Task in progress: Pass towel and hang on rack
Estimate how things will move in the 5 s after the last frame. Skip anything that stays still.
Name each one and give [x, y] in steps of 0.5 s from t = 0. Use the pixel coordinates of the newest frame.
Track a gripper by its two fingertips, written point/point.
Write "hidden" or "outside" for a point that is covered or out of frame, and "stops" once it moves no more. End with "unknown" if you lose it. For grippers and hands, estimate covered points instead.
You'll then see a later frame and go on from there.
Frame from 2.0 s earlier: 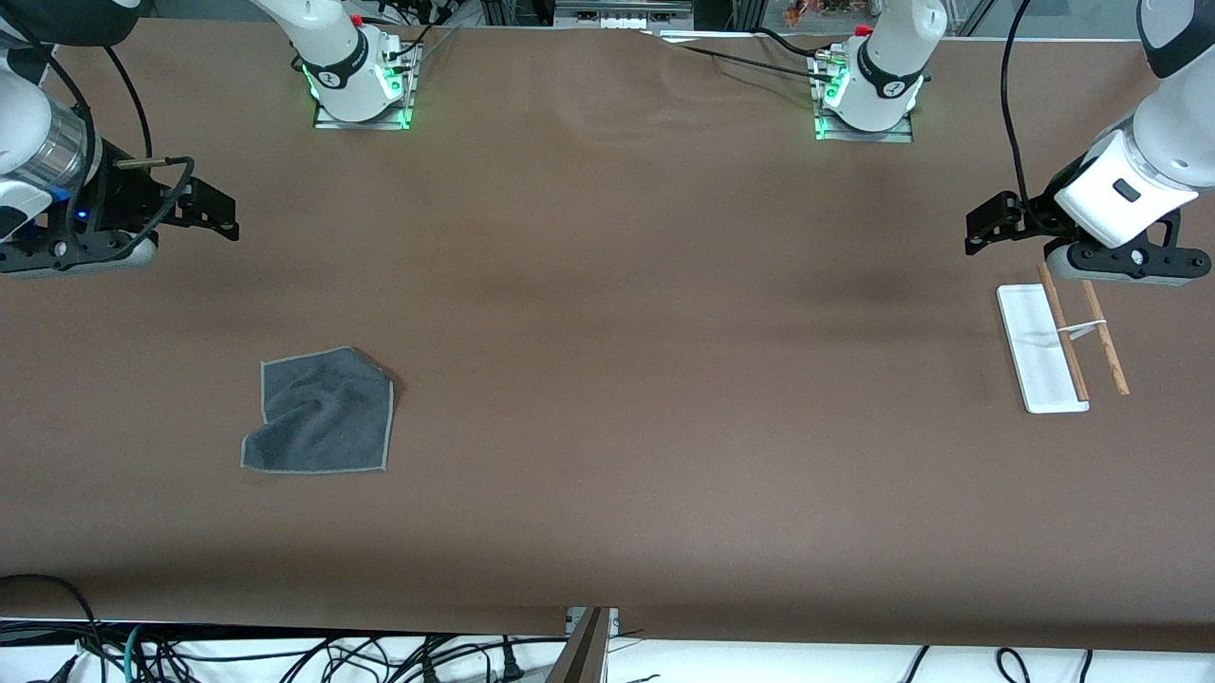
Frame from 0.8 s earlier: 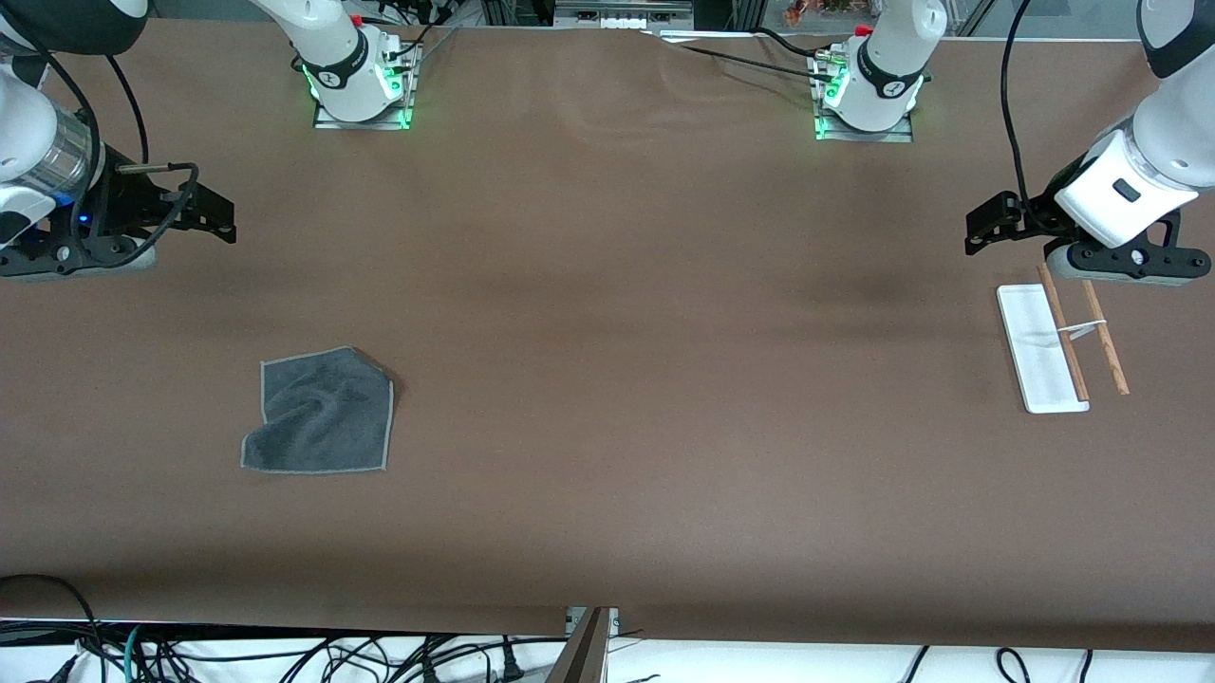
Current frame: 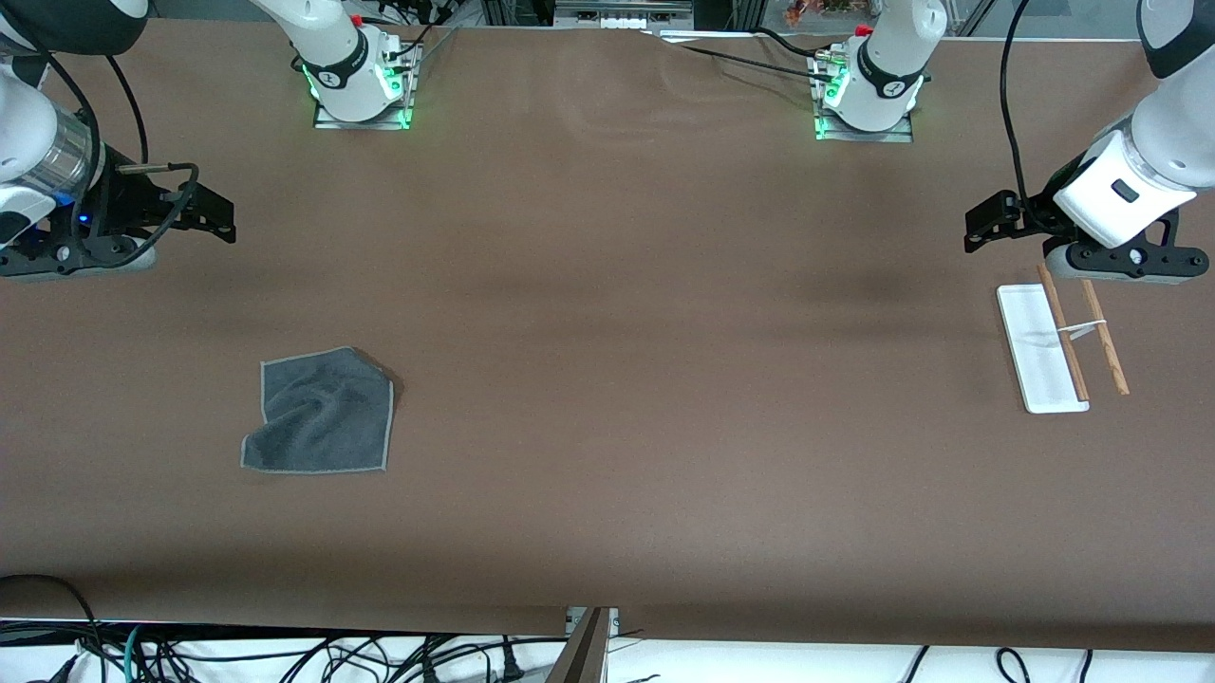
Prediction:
robot's right gripper: [153, 244]/[228, 236] [153, 244]/[228, 237] [160, 260]/[234, 253] [167, 305]/[237, 300] [192, 406]/[251, 399] [215, 437]/[269, 430] [210, 456]/[261, 448] [216, 455]/[265, 447] [223, 454]/[270, 448] [233, 454]/[275, 448] [241, 455]/[271, 450]

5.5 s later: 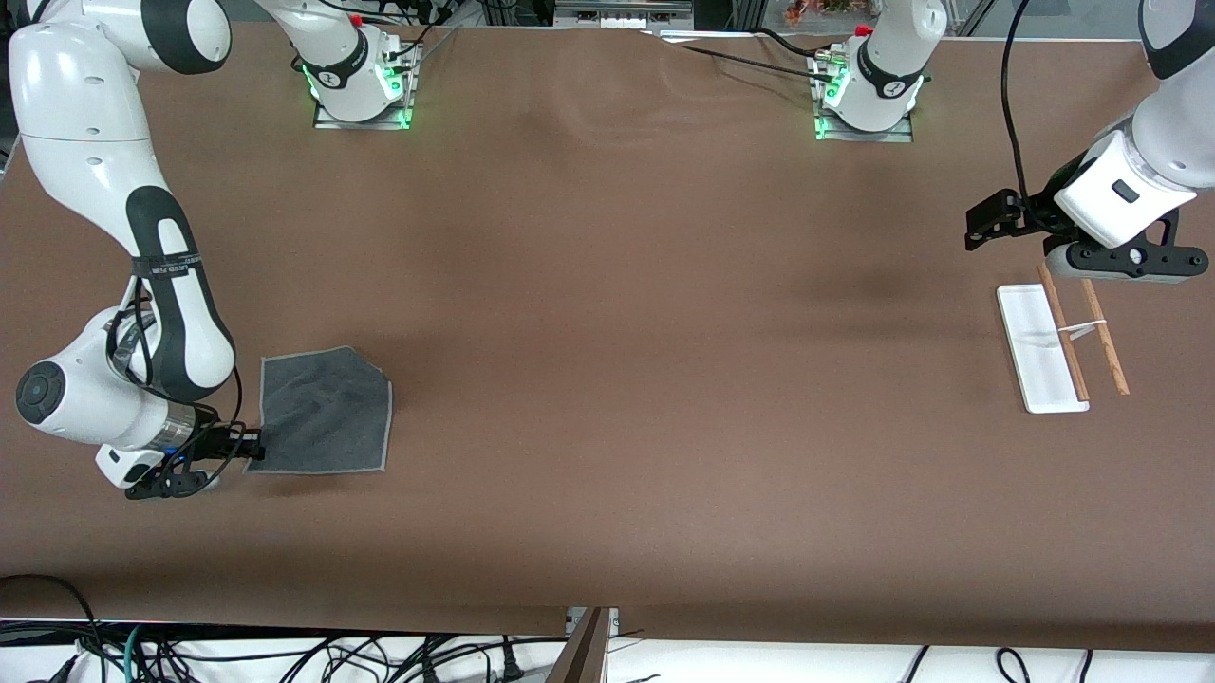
gray towel: [325, 412] [323, 414] [333, 423] [382, 379] [432, 335] [496, 286] [590, 266] [649, 258] stops
robot's left gripper: [969, 242]/[1042, 247] [970, 242]/[1042, 247] [970, 242]/[1042, 247] [970, 242]/[1042, 247] [972, 243]/[1044, 247] [947, 234]/[1015, 243] [864, 239]/[915, 261] [770, 233]/[794, 275] [736, 248]/[738, 305] [714, 250]/[709, 309] [697, 269]/[692, 309]
robot's right gripper: [256, 454]/[259, 453] [259, 455]/[260, 455] [256, 433]/[256, 433] [278, 369]/[280, 369] [369, 299]/[371, 299] [488, 245]/[489, 245] [580, 223]/[581, 223] [629, 217]/[630, 218] [638, 212]/[639, 213] stops

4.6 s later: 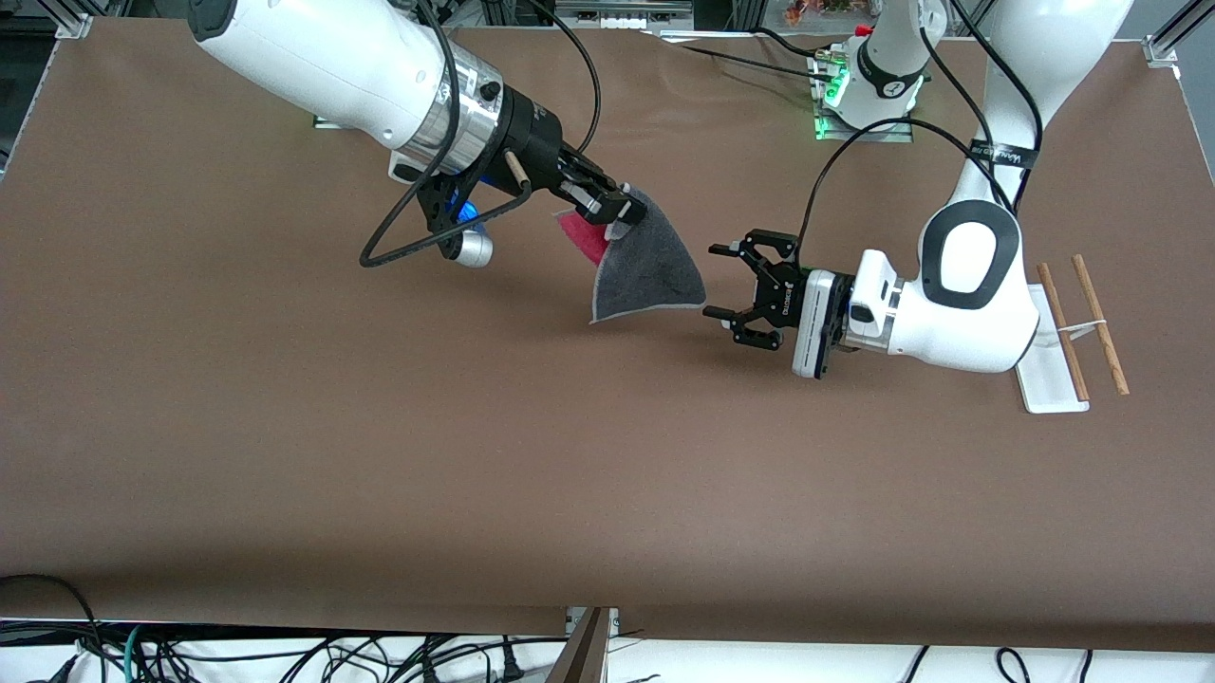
gray towel: [636, 256] [640, 256] [639, 255] [634, 262] [656, 294] [706, 320] [773, 332] [895, 328] [1008, 313] [1066, 325] [1071, 328]
robot's left gripper: [711, 250]/[706, 307] [695, 270]/[690, 310] [680, 274]/[677, 294] [679, 283]/[679, 286] [680, 285]/[680, 287] [695, 293]/[695, 295] [784, 287]/[784, 289] [924, 278]/[924, 280] [1060, 268]/[1060, 270] [1142, 274]/[1142, 275] [1155, 280]/[1156, 284]
robot's right gripper: [639, 213]/[640, 214] [639, 213]/[640, 214] [639, 213]/[640, 214] [639, 213]/[640, 214] [627, 206]/[647, 229] [570, 222]/[601, 272] [460, 268]/[498, 305] [274, 258]/[341, 257] [173, 231]/[246, 230] stops

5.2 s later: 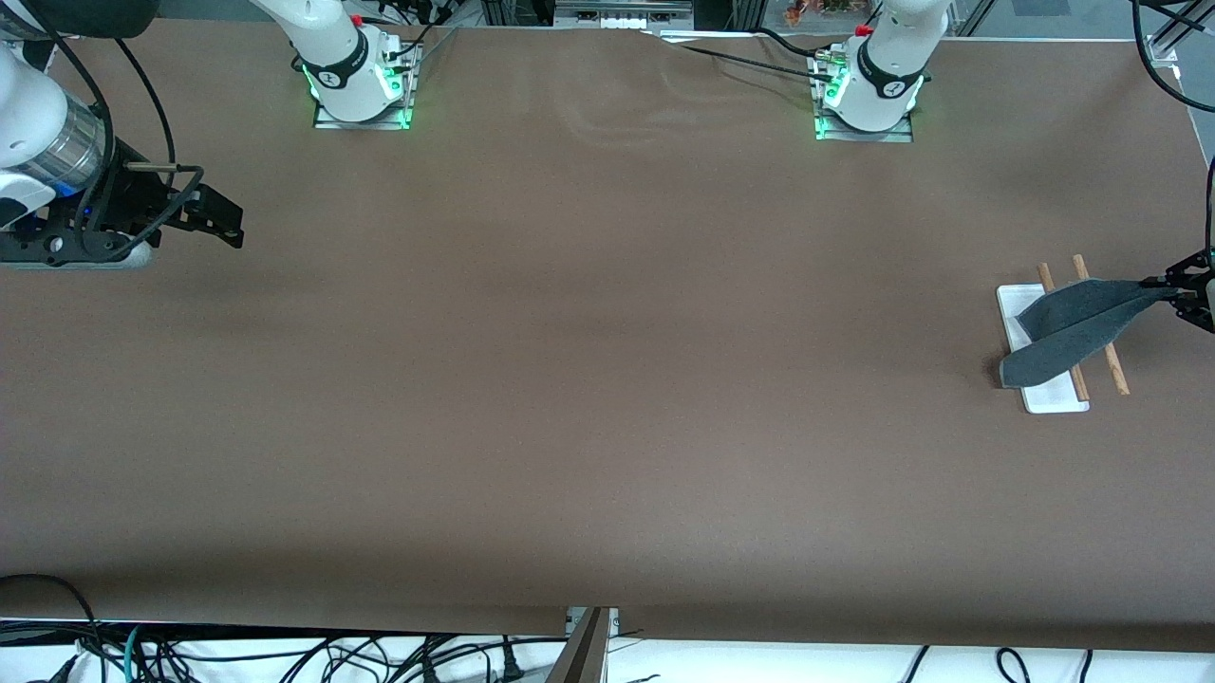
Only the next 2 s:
robot's left gripper: [1148, 281]/[1151, 292] [1149, 274]/[1163, 316] [1202, 301]/outside [1130, 306]/[1168, 357] [997, 273]/[1062, 307]

